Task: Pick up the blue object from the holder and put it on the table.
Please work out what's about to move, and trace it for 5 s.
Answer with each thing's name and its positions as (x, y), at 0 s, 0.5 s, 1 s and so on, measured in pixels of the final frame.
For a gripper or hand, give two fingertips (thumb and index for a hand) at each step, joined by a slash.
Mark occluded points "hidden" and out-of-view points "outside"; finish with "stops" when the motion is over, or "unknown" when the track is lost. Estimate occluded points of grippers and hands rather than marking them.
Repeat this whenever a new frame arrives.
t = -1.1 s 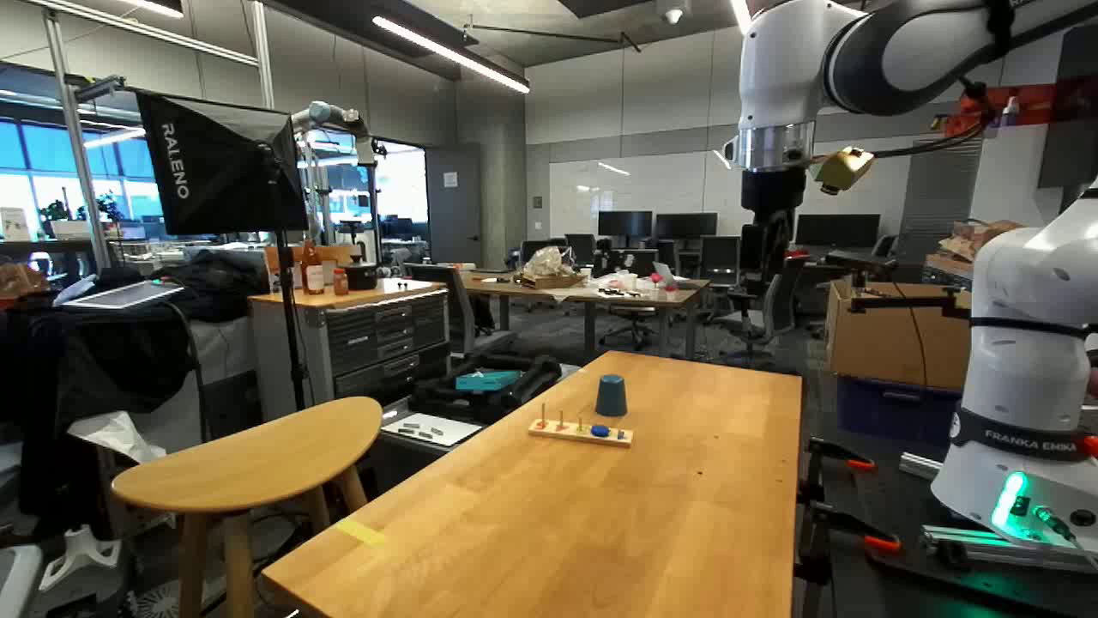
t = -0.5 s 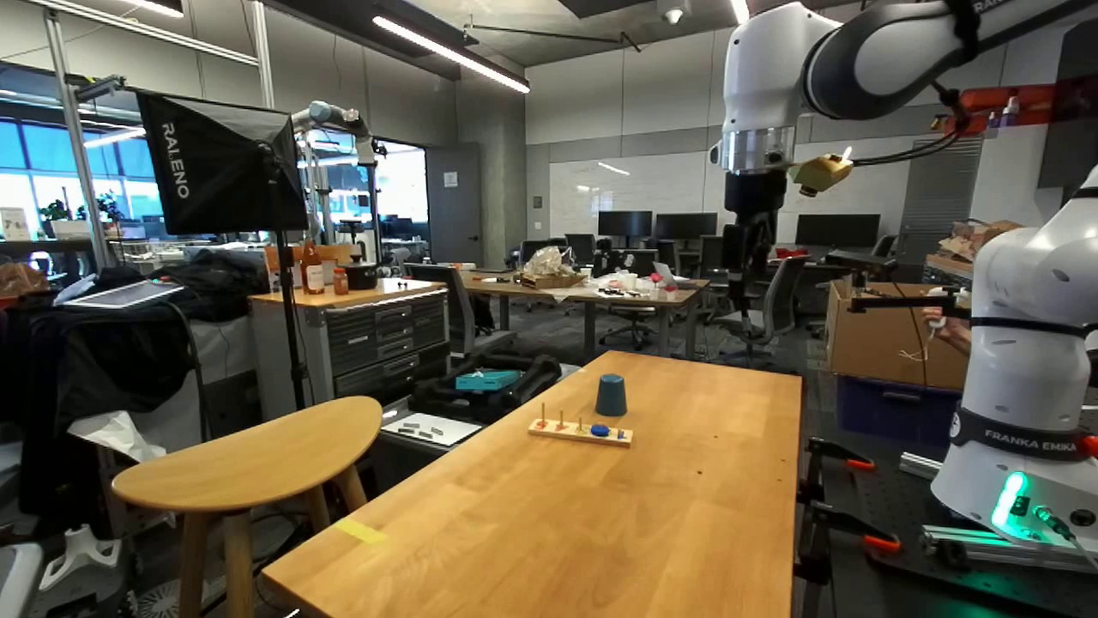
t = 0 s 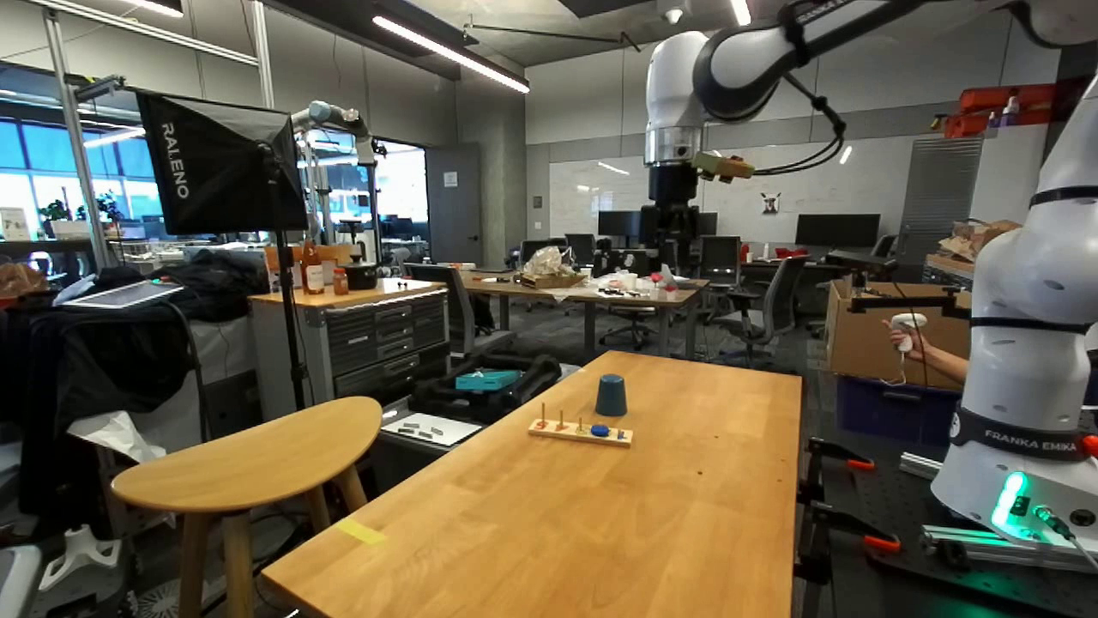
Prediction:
human hand: (899, 330)/(889, 335) (934, 326)/(926, 330) (918, 342)/(908, 348) (898, 360)/(887, 366) (871, 366)/(861, 374) (853, 371)/(842, 378) (848, 378)/(836, 384) (847, 385)/(835, 392) (845, 390)/(833, 397) (847, 388)/(835, 396) (854, 386)/(842, 394)
gripper: (684, 266)/(658, 272) (657, 277)/(629, 283) (646, 291)/(617, 296) (643, 333)/(611, 338) (639, 370)/(606, 377) (627, 391)/(593, 399) (614, 399)/(578, 407) (619, 412)/(583, 421) (619, 420)/(582, 429) (610, 427)/(581, 433) (600, 427)/(582, 429)

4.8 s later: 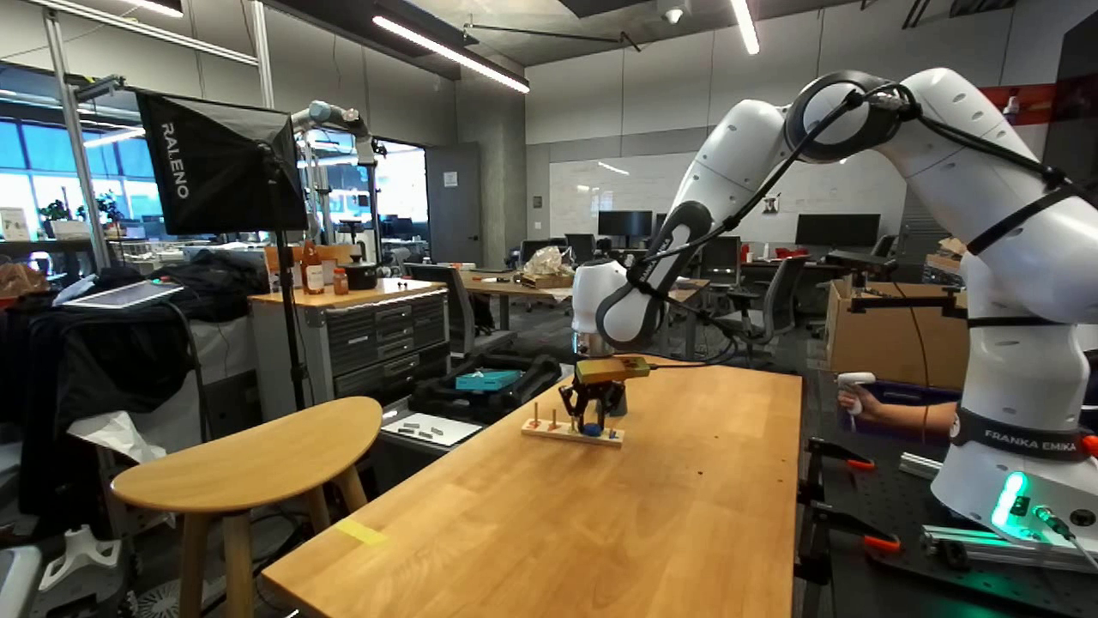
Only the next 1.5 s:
blue disc: (592, 429) (588, 404) (584, 379) (599, 393)
gripper: (600, 427)/(582, 430) (592, 414)/(574, 416) (588, 376)/(571, 376) (610, 398)/(593, 400)

